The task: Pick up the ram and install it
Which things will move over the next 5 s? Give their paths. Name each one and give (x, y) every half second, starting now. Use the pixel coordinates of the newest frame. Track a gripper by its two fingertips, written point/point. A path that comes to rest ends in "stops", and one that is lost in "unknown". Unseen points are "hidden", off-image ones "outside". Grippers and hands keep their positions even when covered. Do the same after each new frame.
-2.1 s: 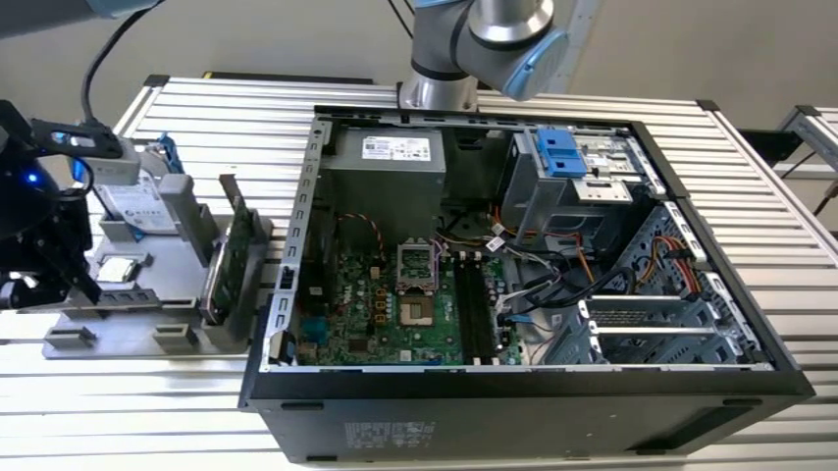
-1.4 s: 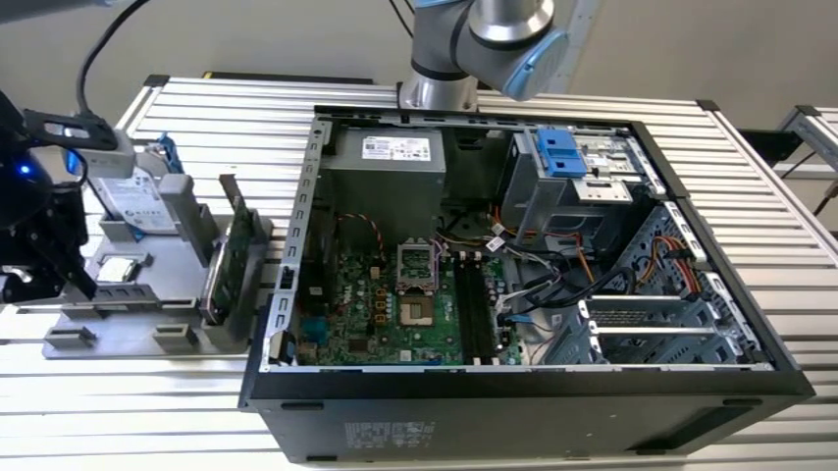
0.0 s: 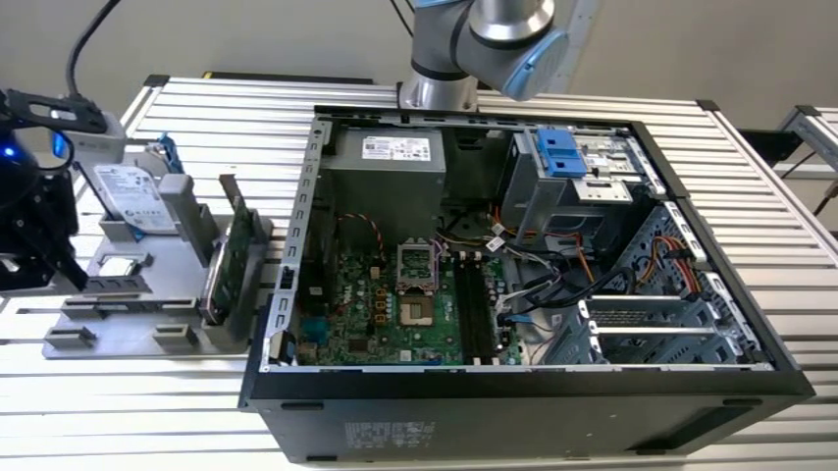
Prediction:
RAM stick: (77, 287) (74, 283) (71, 280) (68, 276) (66, 273) (62, 270) (58, 264) (53, 261) (48, 258) (45, 254) (41, 250)
gripper: (74, 289)/(74, 289) (71, 286)/(71, 286) (68, 283)/(68, 283) (64, 280)/(64, 280) (61, 277)/(61, 277) (56, 273)/(56, 273) (52, 269)/(52, 269) (47, 264)/(47, 264) (44, 261)/(44, 261) (40, 258)/(40, 258) (36, 254)/(36, 254)

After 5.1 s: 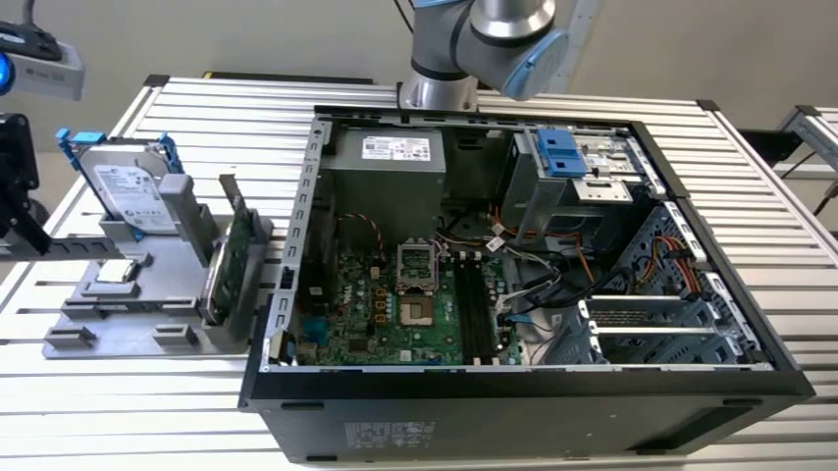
RAM stick: (41, 249) (36, 245) (33, 242) (29, 238) (26, 234) (22, 230) (18, 226) (15, 222) (11, 219) (8, 216) (5, 212)
gripper: (35, 253)/(35, 253) (31, 249)/(31, 249) (27, 245)/(27, 245) (23, 241)/(23, 241) (19, 238)/(19, 238) (15, 234)/(15, 234) (11, 230)/(11, 230) (6, 226)/(6, 226) (3, 223)/(3, 223) outside outside

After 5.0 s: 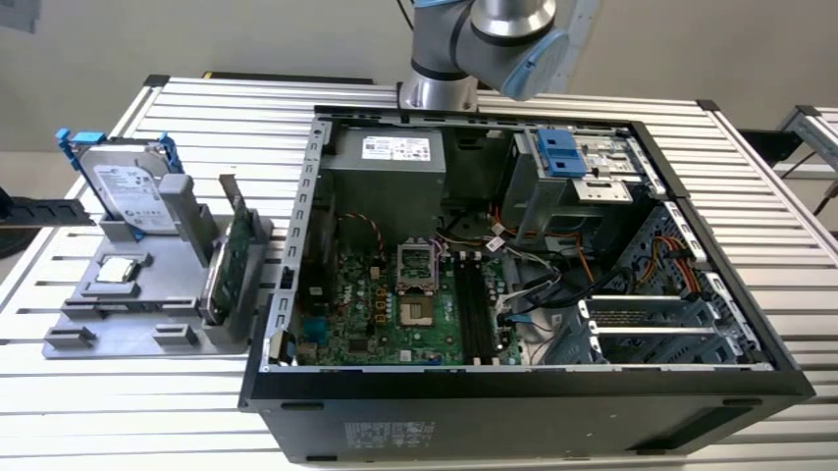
gripper: outside outside outside outside outside outside outside outside outside (7, 210)/(7, 210) (14, 211)/(14, 211)

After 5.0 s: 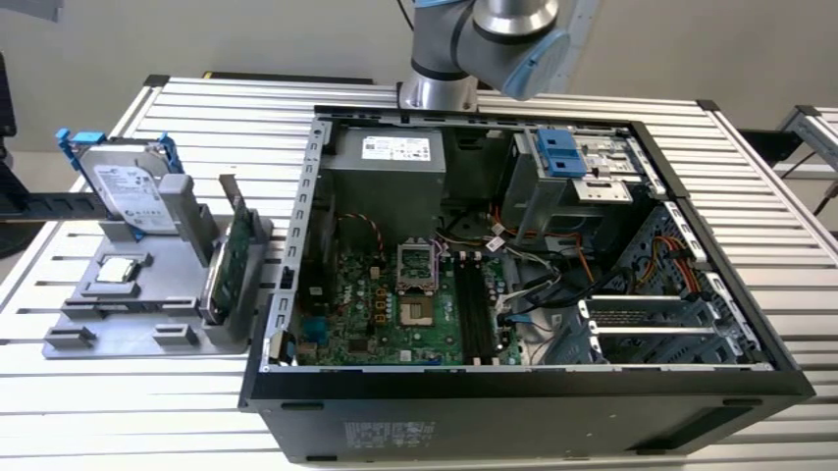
RAM stick: (21, 207) (27, 207) (33, 207) (38, 207) (45, 207) (51, 207) (58, 208) (65, 208) (71, 208) (75, 208) (80, 208)
gripper: (14, 211)/(14, 211) (20, 211)/(20, 211) (26, 211)/(26, 211) (31, 211)/(31, 211) (37, 211)/(37, 211) (44, 211)/(44, 211) (53, 211)/(53, 211) (60, 211)/(60, 211) (67, 211)/(67, 211) (75, 211)/(75, 211) (82, 211)/(82, 211)

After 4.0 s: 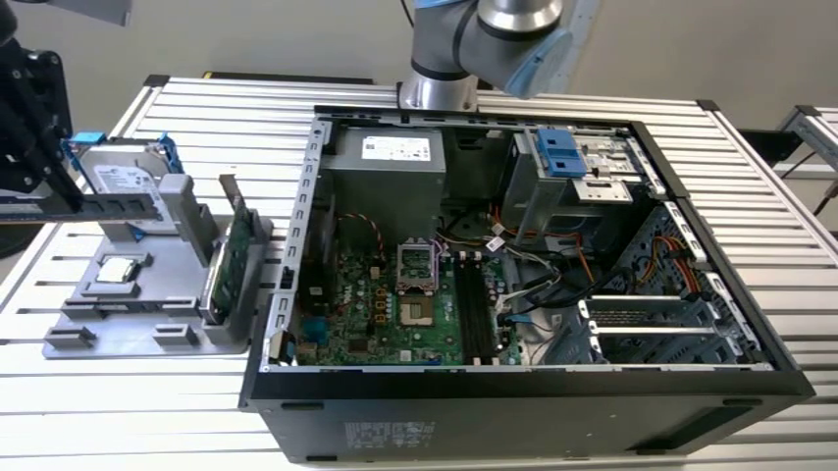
RAM stick: (71, 208) (75, 208) (80, 208) (85, 208) (90, 208) stops
gripper: (67, 211)/(67, 211) (75, 211)/(75, 211) (82, 211)/(82, 211) (87, 211)/(87, 211) stops

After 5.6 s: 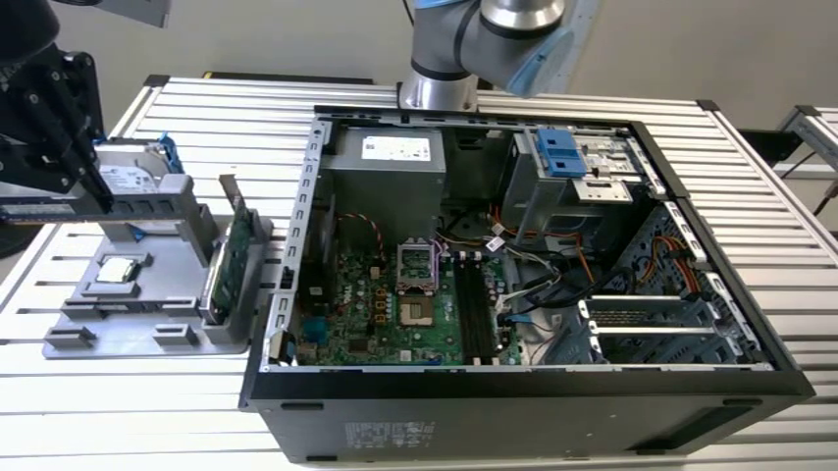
RAM stick: (98, 208) (105, 208) (112, 209) (119, 209) (126, 209) (134, 209) (142, 209) (151, 209) (160, 209) (170, 209) (178, 209)
gripper: (97, 211)/(97, 211) (103, 211)/(103, 211) (109, 211)/(109, 211) (118, 211)/(118, 211) (128, 211)/(128, 211) (139, 211)/(139, 211) (149, 211)/(149, 211) (159, 211)/(159, 211) (169, 211)/(169, 211) (178, 211)/(178, 211) (186, 211)/(186, 211)

